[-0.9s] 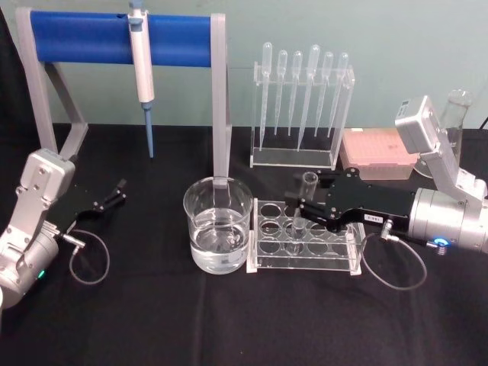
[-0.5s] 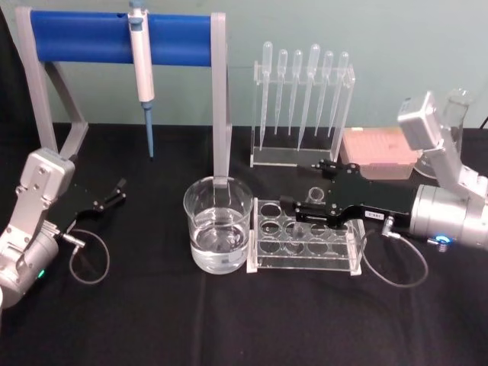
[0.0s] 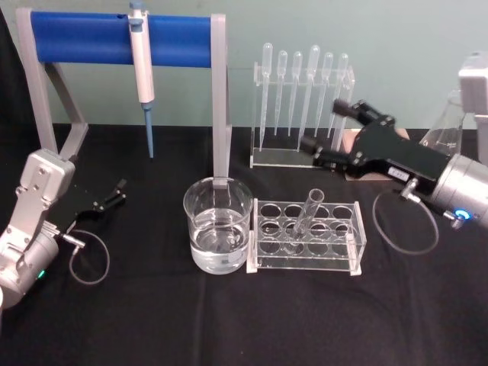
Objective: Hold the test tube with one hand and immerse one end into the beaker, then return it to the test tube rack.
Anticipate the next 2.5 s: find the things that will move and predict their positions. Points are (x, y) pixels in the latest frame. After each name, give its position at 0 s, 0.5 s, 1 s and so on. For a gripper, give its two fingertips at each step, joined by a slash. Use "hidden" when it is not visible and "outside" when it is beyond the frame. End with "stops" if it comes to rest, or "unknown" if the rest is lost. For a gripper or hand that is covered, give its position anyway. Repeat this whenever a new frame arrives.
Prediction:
robot's right gripper: (303, 147)/(335, 111) (351, 132)/(396, 114) (357, 142)/(402, 126) stops

